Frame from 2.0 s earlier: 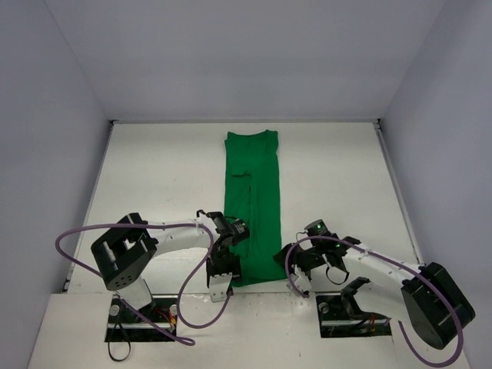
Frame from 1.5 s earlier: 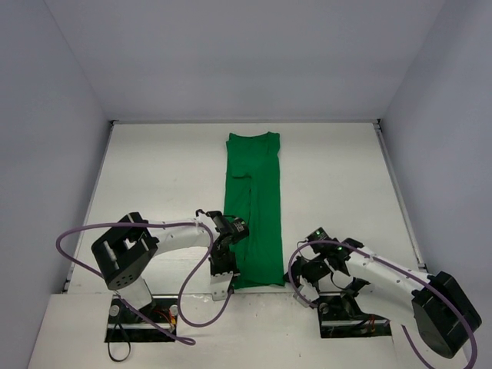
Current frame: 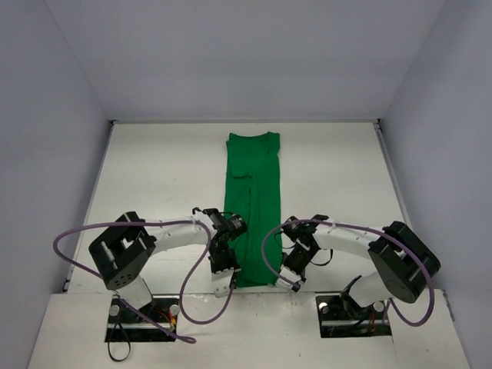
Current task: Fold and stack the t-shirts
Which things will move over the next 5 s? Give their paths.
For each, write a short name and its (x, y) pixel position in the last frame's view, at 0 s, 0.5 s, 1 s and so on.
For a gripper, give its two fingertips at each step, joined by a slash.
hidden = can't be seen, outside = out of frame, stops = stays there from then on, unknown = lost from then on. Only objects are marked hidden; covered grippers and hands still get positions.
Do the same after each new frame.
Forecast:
green t-shirt: (254, 210) (250, 204) (251, 189) (250, 186) stops
robot's left gripper: (230, 277)/(230, 277) (228, 267)/(228, 267) (235, 198)/(235, 198) (234, 181)/(234, 182) (223, 148)/(228, 163) (208, 197)/(208, 222) (199, 163)/(213, 188) (210, 212)/(208, 238) (226, 225)/(219, 243) (220, 214)/(216, 226) (216, 223)/(211, 233)
robot's right gripper: (277, 284)/(277, 284) (274, 258)/(274, 258) (269, 200)/(269, 200) (270, 192)/(270, 192) (276, 173)/(276, 162) (274, 237)/(270, 223) (267, 222)/(269, 201) (277, 238)/(277, 218) (276, 241)/(274, 222) (274, 239)/(272, 221) (275, 238)/(272, 226)

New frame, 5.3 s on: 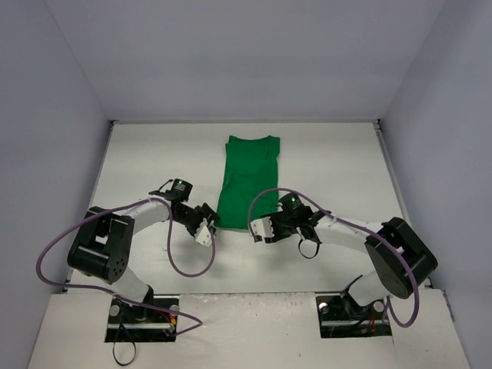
green t-shirt: (250, 184) (250, 185) (250, 185) (251, 185) (240, 198) (230, 207) (230, 196) (228, 187) (220, 189) (211, 189) (211, 189)
robot's left gripper: (218, 221)/(212, 231) (218, 221)/(215, 226) (222, 223)/(214, 234) (223, 220)/(220, 224) (214, 236)/(214, 237) (210, 249)/(210, 249) (212, 190)/(212, 190) (204, 172)/(204, 172) (195, 176)/(195, 176) (176, 180)/(182, 179) (180, 136)/(203, 140)
robot's right gripper: (270, 231)/(269, 224) (271, 230)/(271, 230) (271, 229)/(271, 229) (271, 229)/(271, 229) (269, 226)/(269, 226) (264, 234)/(264, 234) (255, 177)/(255, 177) (246, 160)/(246, 160) (236, 163)/(236, 162) (231, 164)/(235, 153) (267, 159)/(278, 147)

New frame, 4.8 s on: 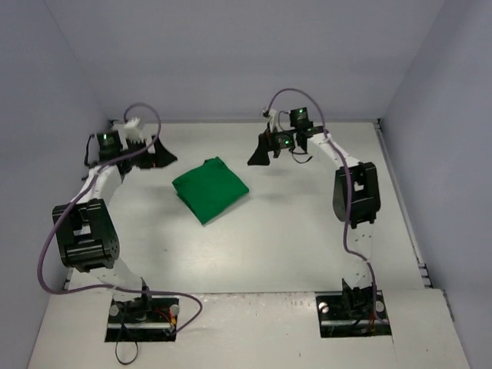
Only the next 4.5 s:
green t-shirt: (211, 189) (211, 189) (211, 189) (196, 184) (169, 181) (149, 167) (151, 158) stops
robot's left gripper: (163, 159)/(179, 158) (190, 176)/(214, 169) (198, 190)/(218, 177) (190, 187)/(211, 180) (158, 179)/(180, 183) (136, 159)/(156, 166) (144, 147)/(161, 159) (144, 139)/(162, 149) (146, 121)/(174, 132) (148, 194)/(175, 197)
robot's right gripper: (248, 163)/(255, 153) (281, 171)/(296, 161) (287, 176)/(303, 166) (287, 176)/(303, 166) (288, 177)/(303, 167) (288, 179)/(304, 169) (289, 178)/(304, 168) (291, 170)/(308, 158) (304, 158)/(326, 146) (329, 183)/(357, 181)

